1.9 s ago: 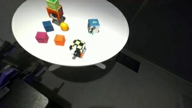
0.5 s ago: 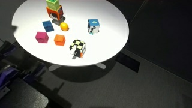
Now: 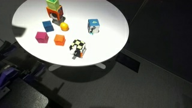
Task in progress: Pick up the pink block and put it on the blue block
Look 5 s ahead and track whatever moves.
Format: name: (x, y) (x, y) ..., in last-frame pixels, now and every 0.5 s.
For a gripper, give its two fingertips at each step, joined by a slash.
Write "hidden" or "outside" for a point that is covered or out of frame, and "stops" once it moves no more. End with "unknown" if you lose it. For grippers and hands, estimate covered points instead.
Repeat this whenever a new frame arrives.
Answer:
gripper: outside outside outside outside outside outside outside (28, 12)/(18, 4) (35, 22)/(23, 15) (42, 28)/(28, 24) (43, 30)/(29, 26)

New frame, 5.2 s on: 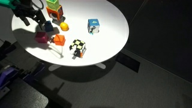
pink block: (42, 37) (42, 37) (42, 37) (42, 37) (42, 37) (42, 37) (42, 37) (42, 38) (40, 35) (39, 31) (38, 26)
gripper: (43, 30)/(29, 26) (44, 32)/(30, 29) (47, 32)/(34, 30) (47, 33)/(33, 31) (48, 34)/(33, 32) (48, 36)/(34, 34) (47, 37)/(38, 36) (46, 37)/(39, 36) (44, 35)/(37, 33) (42, 30)/(35, 27) (41, 25)/(35, 22)

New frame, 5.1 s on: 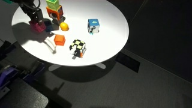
pink block: (37, 26) (38, 23) (40, 22) (42, 21) (44, 20) stops
gripper: (41, 25)/(35, 22) (40, 23)/(36, 19) (42, 21)/(38, 17) (44, 20)/(41, 16) (46, 21)/(42, 17) (46, 21)/(41, 15) (45, 21)/(38, 15) (42, 19)/(34, 12) (37, 14)/(29, 7) (30, 7)/outside outside

